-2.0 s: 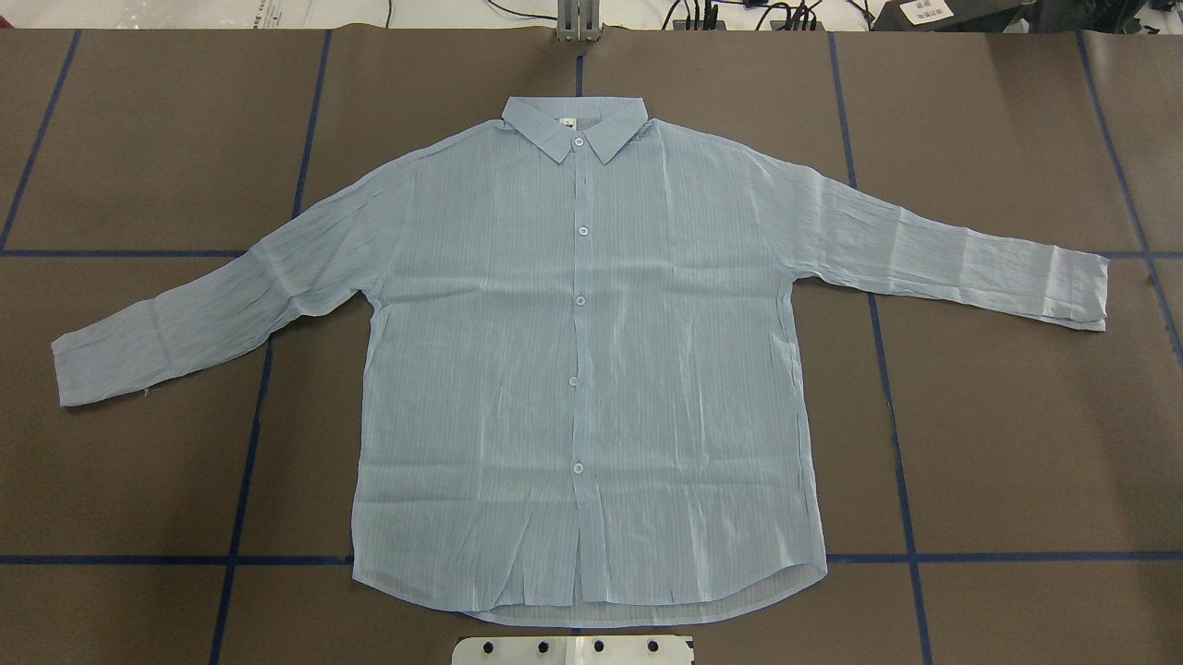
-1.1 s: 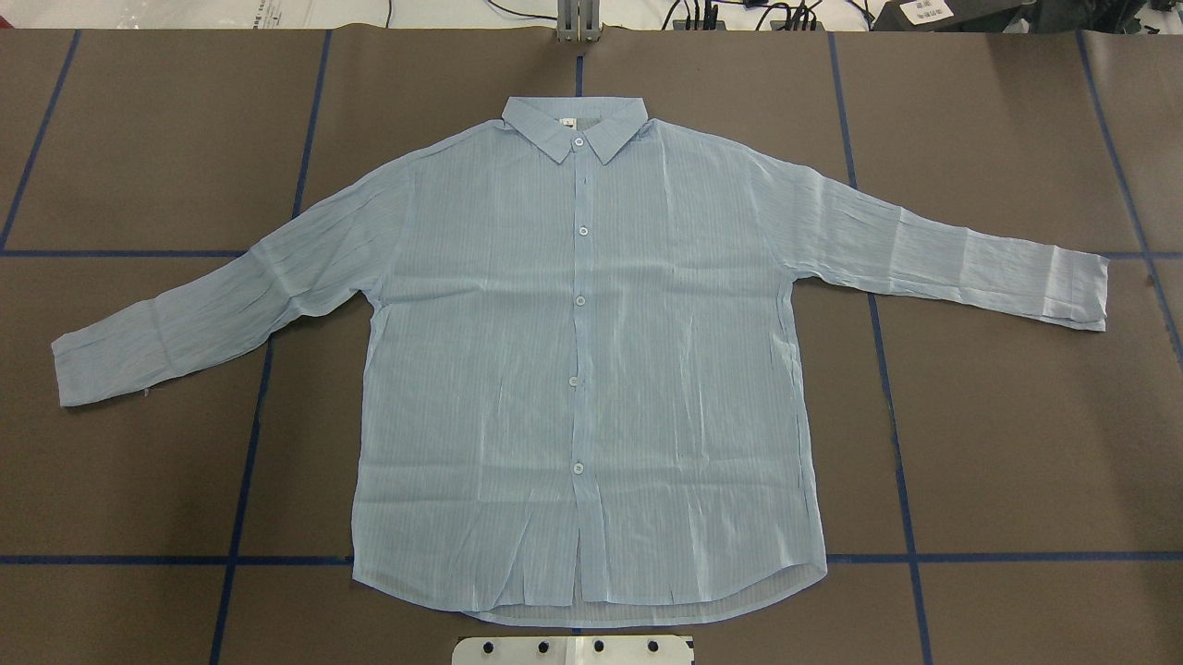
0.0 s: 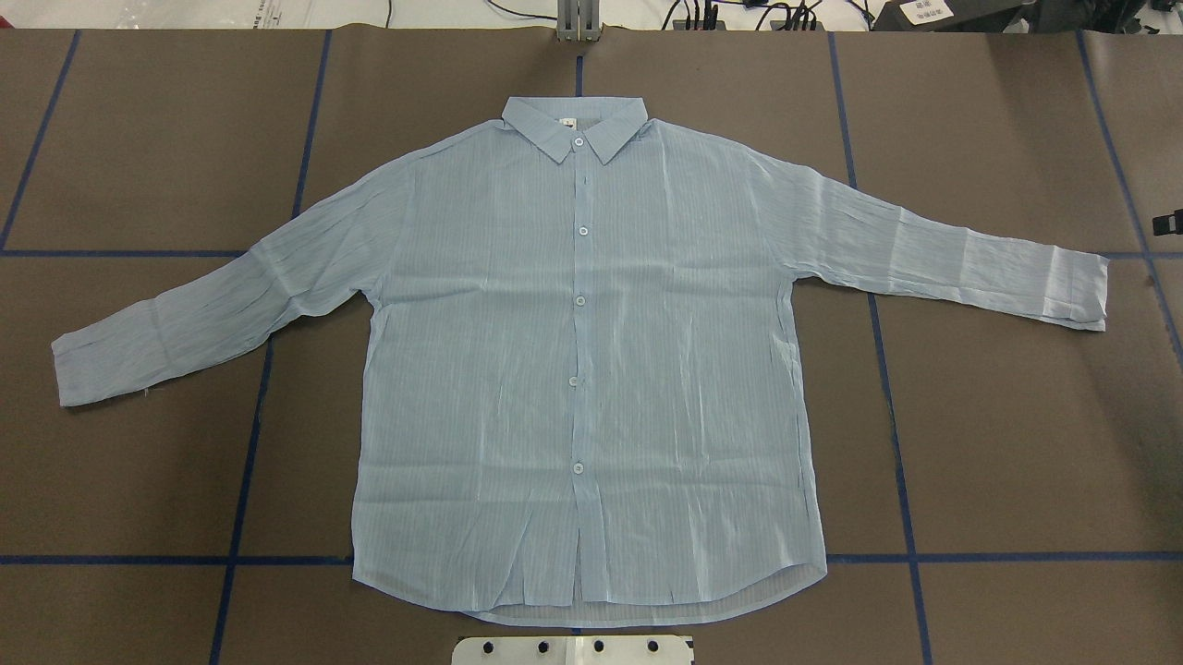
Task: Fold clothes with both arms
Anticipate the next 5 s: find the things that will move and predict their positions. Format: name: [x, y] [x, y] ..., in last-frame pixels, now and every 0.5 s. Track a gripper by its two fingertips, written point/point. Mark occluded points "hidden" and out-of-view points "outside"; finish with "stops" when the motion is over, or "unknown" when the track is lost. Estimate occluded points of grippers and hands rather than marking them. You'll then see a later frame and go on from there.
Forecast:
light blue button-up shirt: [580, 355] [580, 355] [580, 355] [580, 355] [580, 355] [574, 353] [562, 353] [555, 357] [549, 361] stops
robot's right gripper: [1137, 236]/outside [1110, 282]/[1152, 287] [1087, 300]/[1120, 303] [1078, 297]/[1094, 298] [1070, 274]/[1071, 274] [1013, 149]/[1013, 150] [765, 112]/[766, 112] [602, 149]/[602, 149] [512, 190]/[513, 190] [480, 232]/[485, 232] [468, 208]/[519, 214]

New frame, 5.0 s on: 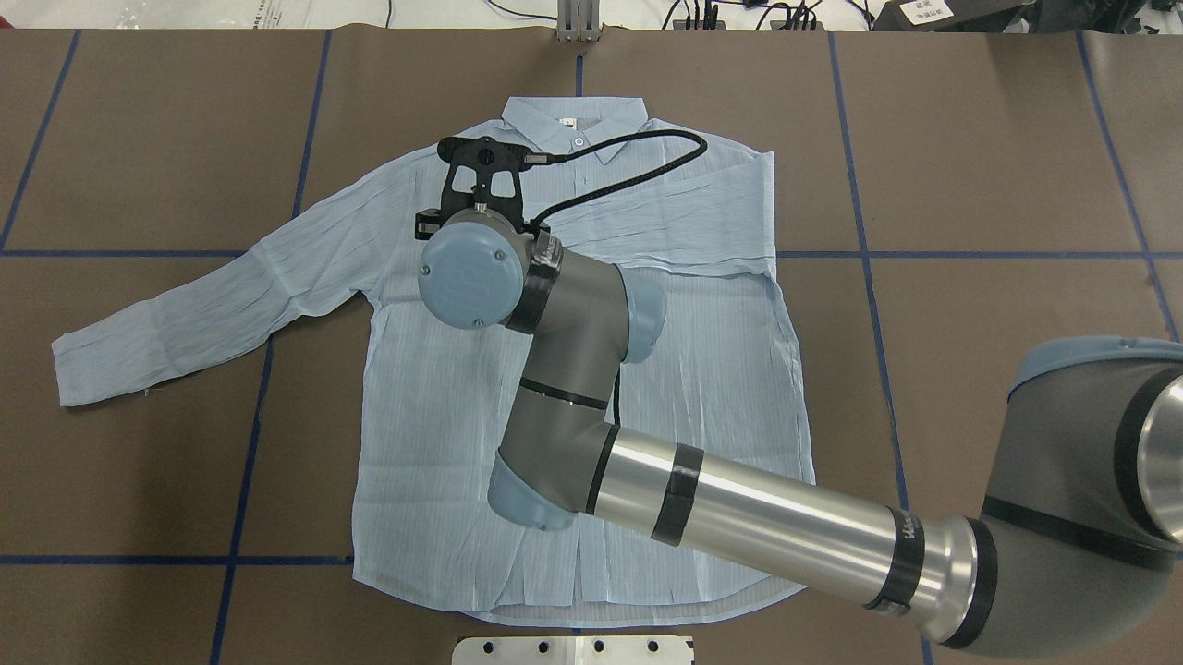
robot's left gripper: outside outside outside outside [28, 346]/[75, 344] [57, 378]/[103, 377] [60, 387]/[106, 386] [64, 394]/[110, 394] [79, 393]/[101, 393] [87, 378]/[89, 378] [134, 296]/[135, 296]
robot's right gripper: [466, 215]/[514, 220] [598, 105]/[669, 116] [865, 51]/[937, 51] [1046, 89]/[1115, 85] [1079, 111]/[1149, 106] [1084, 117]/[1155, 112] stops

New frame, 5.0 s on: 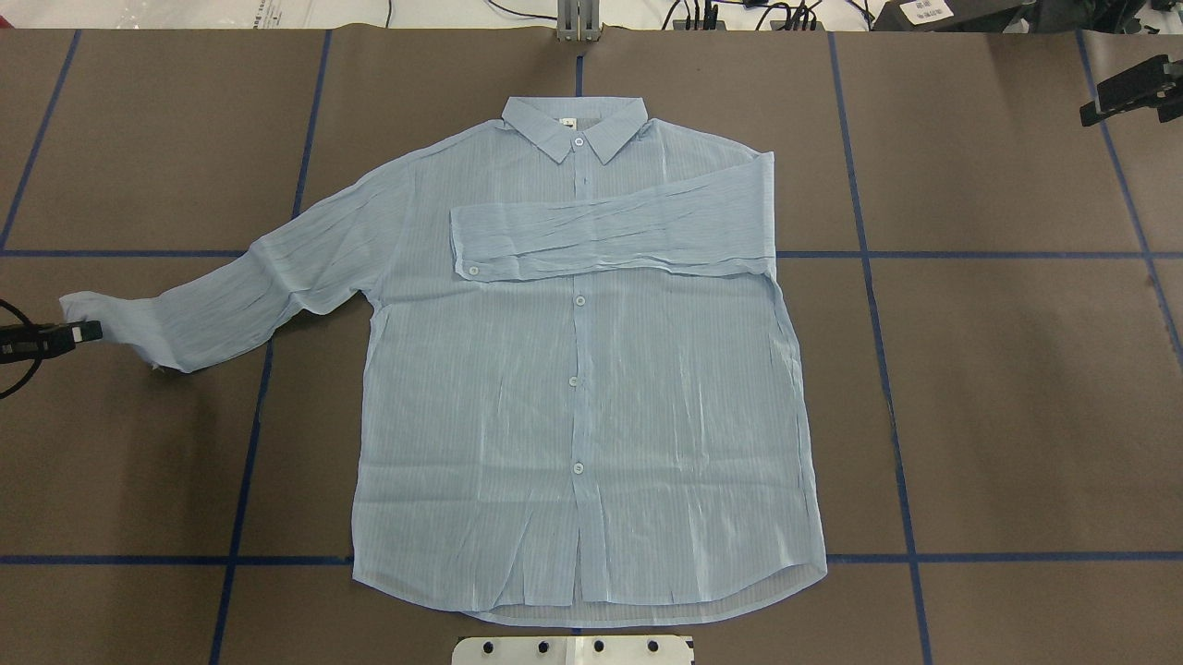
light blue button-up shirt: [549, 364] [562, 364] [576, 366] stops
robot's left gripper: [123, 305]/[124, 305] [315, 185]/[317, 184] [522, 148]/[524, 148] [609, 222]/[610, 221] [642, 283]/[644, 283] [621, 291]/[675, 287] [572, 287]/[637, 290] [447, 313]/[515, 325] [352, 433]/[422, 434] [318, 521]/[391, 520] [332, 552]/[387, 551]
robot's right gripper: [1086, 118]/[1157, 114] [1085, 118]/[1157, 114] [1087, 122]/[1158, 119] [1088, 124]/[1159, 121] [1088, 124]/[1159, 121] [1083, 122]/[1155, 121] [1020, 136]/[1093, 141] [918, 237]/[993, 249] [856, 351]/[933, 366] [829, 388]/[906, 402] [823, 392]/[898, 405]

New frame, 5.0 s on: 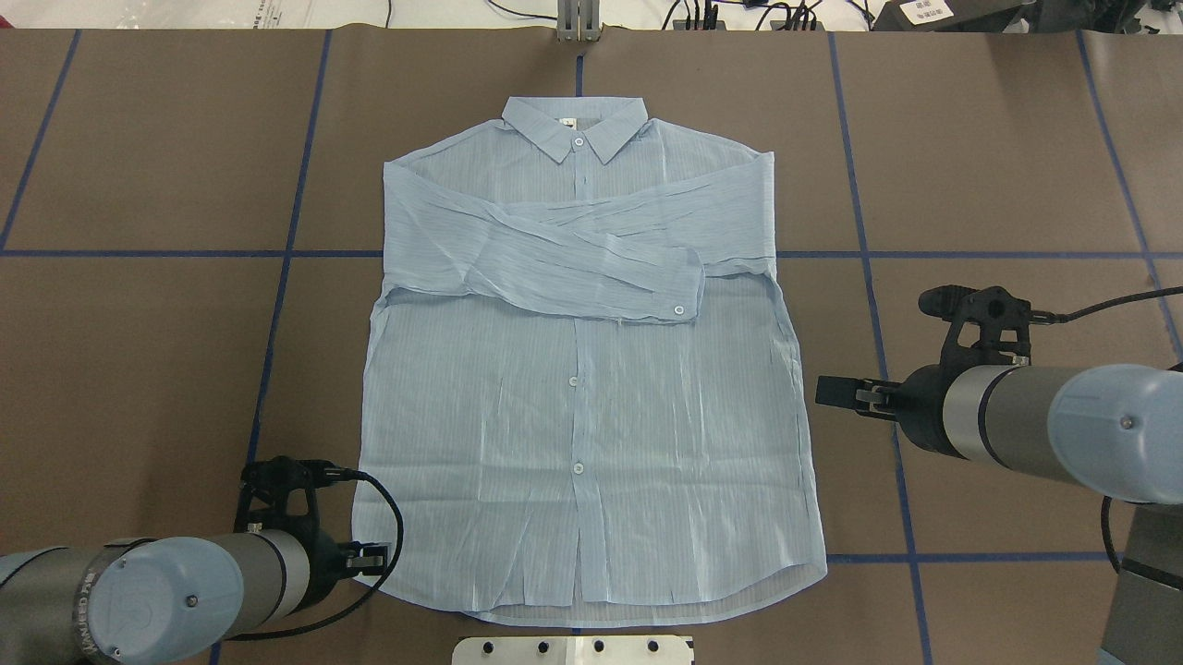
robot's left gripper: [329, 551]/[388, 551] [353, 555]/[372, 554] [352, 556]/[371, 556] [361, 559]/[368, 559] [373, 561]/[373, 561] [378, 558]/[379, 558] [378, 549]/[379, 549] stops
robot's right gripper: [823, 392]/[898, 405] [822, 394]/[898, 407] [822, 395]/[897, 408] [821, 398]/[896, 410] [823, 413]/[898, 427] [828, 466]/[897, 481] [816, 518]/[860, 528] [807, 532]/[841, 539] [806, 550]/[835, 555] [810, 563]/[835, 566] [813, 566]/[833, 569]

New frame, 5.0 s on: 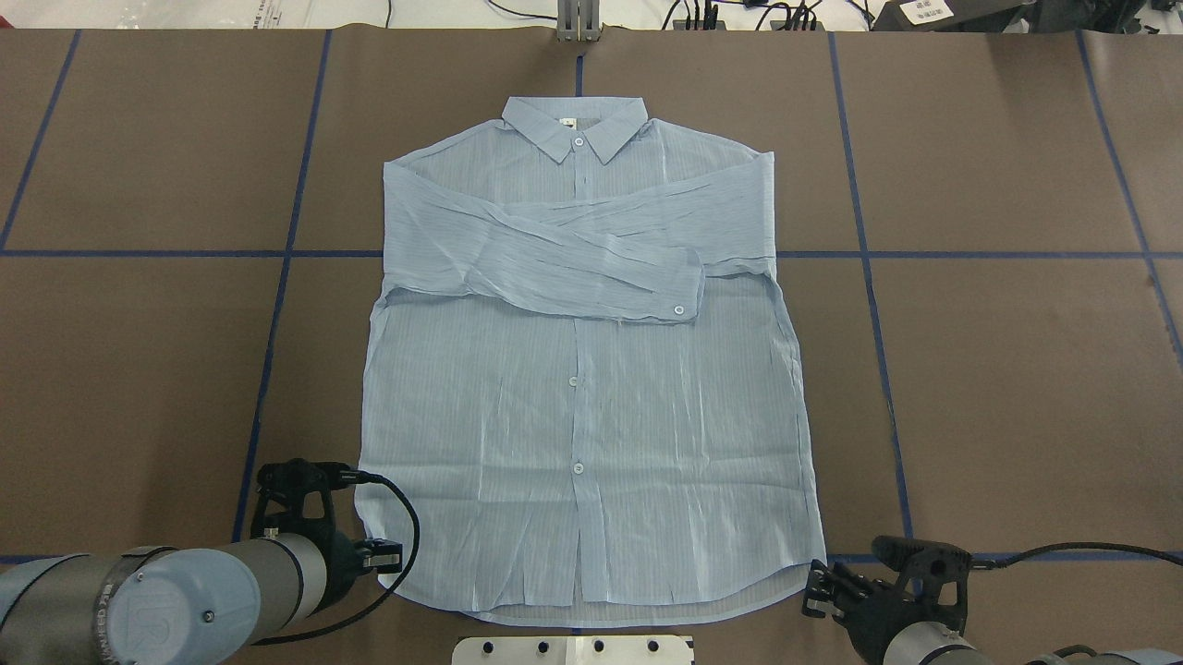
light blue button-up shirt: [584, 371] [584, 371] [584, 371] [594, 379] [589, 427] [587, 403] [585, 354] [584, 316] stops
robot's left gripper: [378, 546]/[379, 546] [378, 546]/[378, 546] [382, 546]/[382, 546] [381, 557]/[381, 557] [313, 616]/[314, 616] [375, 482]/[375, 483] [357, 334]/[358, 334] [377, 247]/[377, 247] [386, 235]/[387, 235] [376, 234]/[376, 234] [369, 233]/[377, 233]
robot's right gripper: [813, 566]/[834, 569] [810, 569]/[819, 570] [807, 566]/[807, 566] [843, 564]/[843, 564] [889, 594]/[889, 594] [849, 495]/[849, 495] [784, 322]/[784, 322] [772, 201]/[772, 201] [768, 185]/[768, 185] [783, 195]/[784, 196] [759, 189]/[781, 196]

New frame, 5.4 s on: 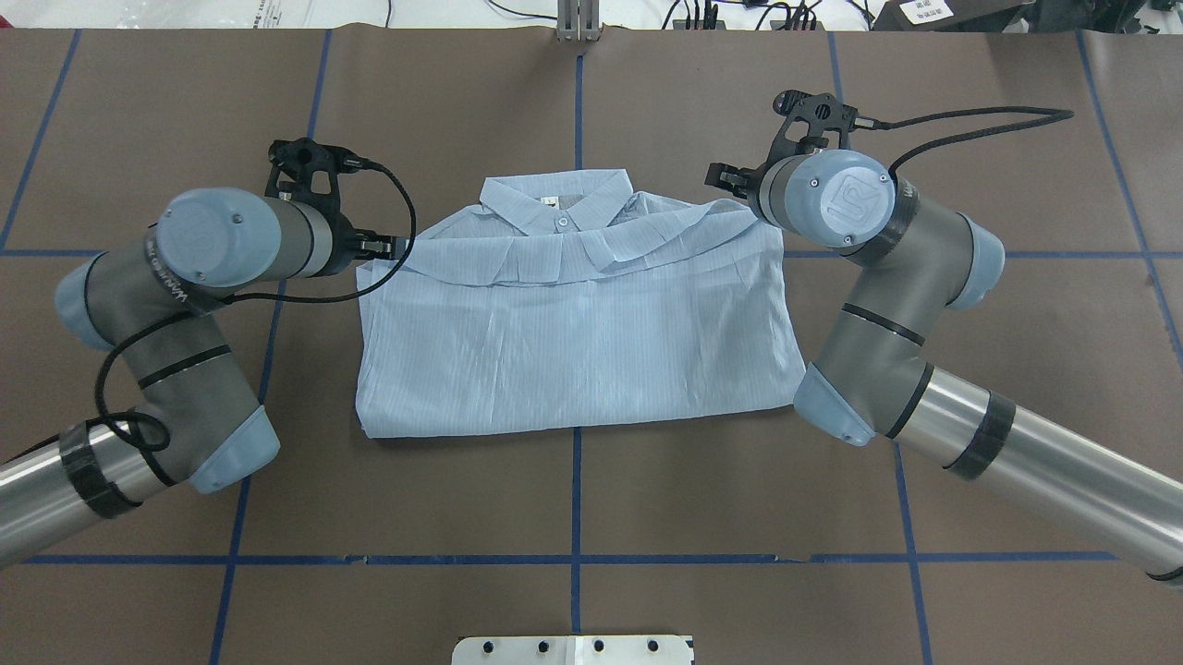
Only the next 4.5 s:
light blue button-up shirt: [584, 316] [584, 316] [584, 316] [584, 316] [584, 316] [548, 301] [500, 280] [472, 265] [467, 256] [462, 249]
robot's left gripper: [347, 241]/[391, 246] [325, 338]/[389, 339] [349, 407]/[401, 405] [363, 414]/[399, 413] [386, 421]/[387, 421] [337, 361]/[338, 361] [281, 197]/[282, 198] [342, 94]/[343, 95] [361, 77]/[373, 80] [252, 58]/[312, 83]
robot's right gripper: [728, 182]/[783, 197] [725, 183]/[789, 199] [725, 183]/[789, 199] [726, 183]/[790, 199] [725, 185]/[789, 201] [720, 191]/[784, 207] [713, 199]/[776, 214] [709, 201]/[773, 217] [692, 199]/[756, 215] [641, 184]/[702, 207]

